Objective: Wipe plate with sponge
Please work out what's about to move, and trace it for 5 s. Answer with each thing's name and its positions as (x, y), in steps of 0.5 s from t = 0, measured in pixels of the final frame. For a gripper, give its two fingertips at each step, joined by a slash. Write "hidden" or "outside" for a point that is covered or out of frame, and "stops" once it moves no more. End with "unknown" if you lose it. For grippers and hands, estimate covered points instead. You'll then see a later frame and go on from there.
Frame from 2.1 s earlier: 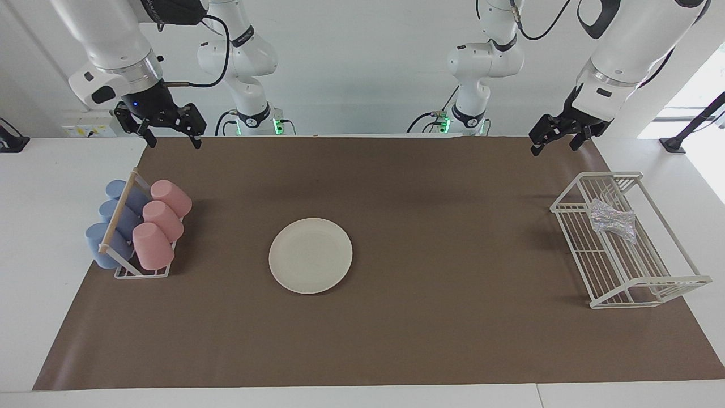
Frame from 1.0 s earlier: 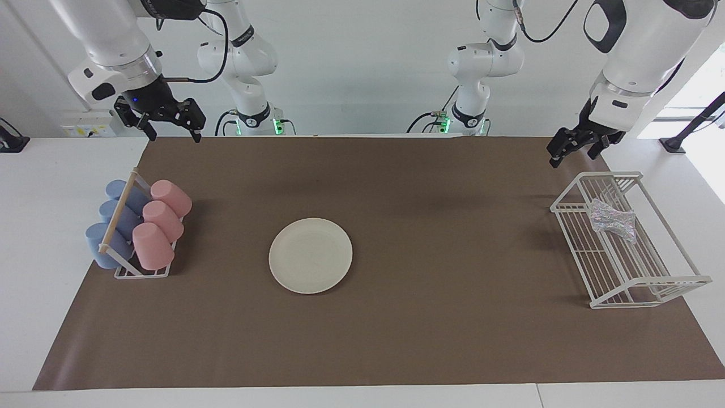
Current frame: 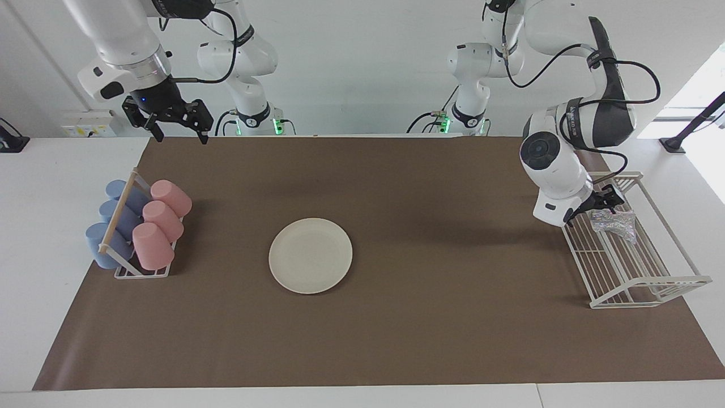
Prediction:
silver mesh sponge: (612, 220) (612, 222) (616, 222) (624, 224) (586, 195) (535, 165) (475, 157) (432, 153) (402, 145) (389, 138) (387, 135)
robot's left gripper: (574, 223)/(613, 210) (583, 224)/(618, 212) (603, 219)/(606, 218) (613, 217)/(614, 217) (582, 180)/(583, 179) (546, 152)/(547, 152) (494, 144)/(494, 145) (447, 143)/(447, 143) (412, 136)/(412, 137) (404, 129)/(404, 130) (402, 128)/(402, 129)
robot's right gripper: (163, 139)/(204, 141) (165, 138)/(206, 142) (170, 137)/(210, 143) (170, 137)/(209, 145) (188, 132)/(214, 150) (232, 107)/(246, 133) (249, 100)/(260, 128) (289, 106)/(293, 134) (340, 107)/(339, 134) (367, 123)/(366, 147) (377, 125)/(379, 146)

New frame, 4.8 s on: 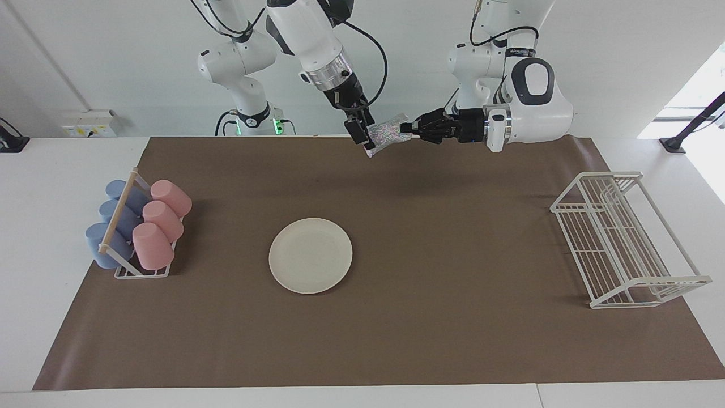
silver mesh sponge: (387, 135) (387, 135) (386, 136) (361, 169) (340, 212) (320, 239) (306, 249) (321, 246) (319, 248) (306, 252) (326, 242)
robot's left gripper: (402, 128)/(402, 129) (402, 128)/(402, 129) (398, 127)/(399, 128) (400, 118)/(403, 134) (421, 134)/(430, 150) (462, 158)/(480, 167) (496, 173)/(522, 178) (504, 176)/(531, 180) stops
robot's right gripper: (375, 127)/(375, 148) (380, 129)/(381, 143) (378, 139)/(378, 141) (355, 168)/(356, 171) (329, 223)/(330, 225) (319, 240)/(320, 242) (291, 254)/(292, 255) (314, 249)/(315, 251) (309, 252)/(310, 254) (295, 257)/(296, 259) (328, 244)/(329, 246)

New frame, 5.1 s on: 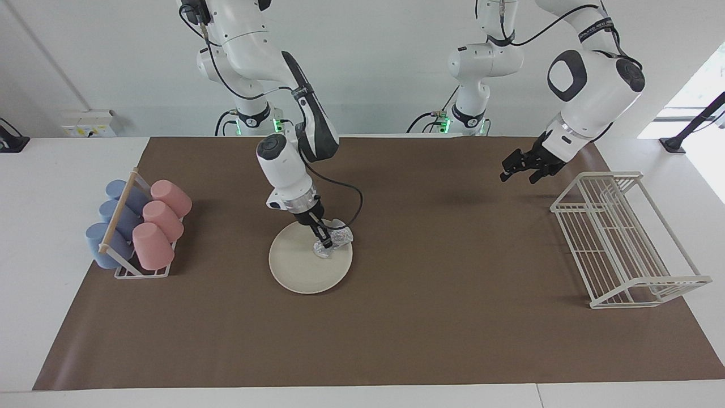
silver mesh sponge: (333, 239) (326, 211) (314, 156) (331, 127) (362, 134) (367, 137) (365, 138) (364, 139) (368, 145) (400, 167) (445, 185)
robot's left gripper: (504, 180)/(531, 182) (504, 180)/(531, 182) (489, 179)/(511, 182) (455, 157)/(464, 167) (420, 130)/(426, 146) (386, 121)/(393, 140) (377, 125)/(382, 138) (376, 131)/(376, 132) (379, 134)/(380, 135) (410, 157)/(411, 158) (458, 178)/(459, 179)
robot's right gripper: (328, 244)/(329, 246) (318, 218)/(320, 220) (300, 156)/(301, 158) (322, 127)/(323, 129) (359, 138)/(360, 140) (359, 139)/(360, 141) (357, 140)/(358, 142) (356, 140)/(357, 142) (330, 132)/(342, 147) (246, 144)/(280, 154) (180, 153)/(221, 155)

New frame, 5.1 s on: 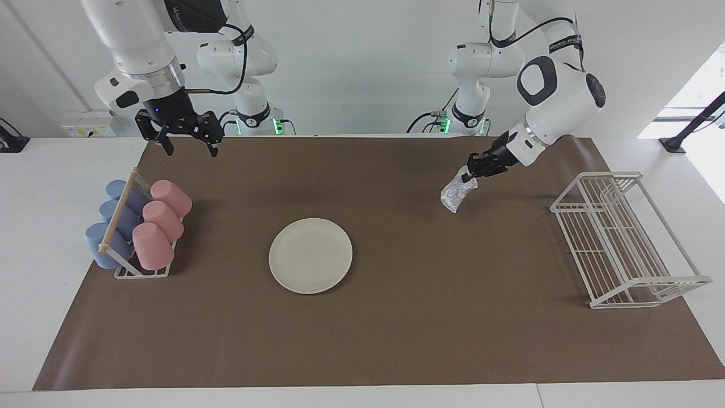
silver mesh sponge: (458, 190) (488, 198) (553, 192) (600, 183) (610, 191) (613, 201) (611, 206) (607, 211) stops
robot's left gripper: (468, 181)/(469, 181) (506, 186)/(508, 186) (550, 177)/(552, 176) (590, 171)/(592, 170) (600, 190)/(601, 189) (604, 199)/(606, 198) (600, 204)/(602, 202) (584, 214)/(613, 194) (580, 209)/(614, 191) (574, 192)/(612, 173) (562, 156)/(597, 147)
robot's right gripper: (171, 152)/(212, 154) (167, 157)/(207, 158) (138, 156)/(178, 157) (130, 149)/(169, 151) (128, 149)/(168, 151) (129, 148)/(169, 150) (129, 148)/(169, 149) (131, 147)/(172, 148) (131, 147)/(172, 148) (135, 148)/(177, 148) (137, 147)/(179, 147)

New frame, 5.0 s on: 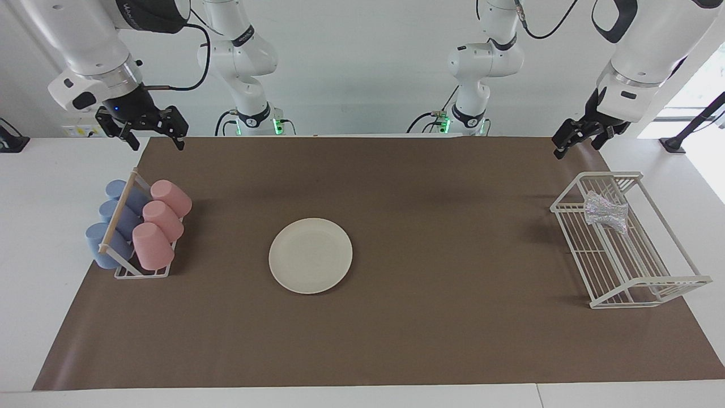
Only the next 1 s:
robot's left gripper: (561, 156)/(596, 147) (541, 158)/(576, 152) (538, 159)/(573, 155)

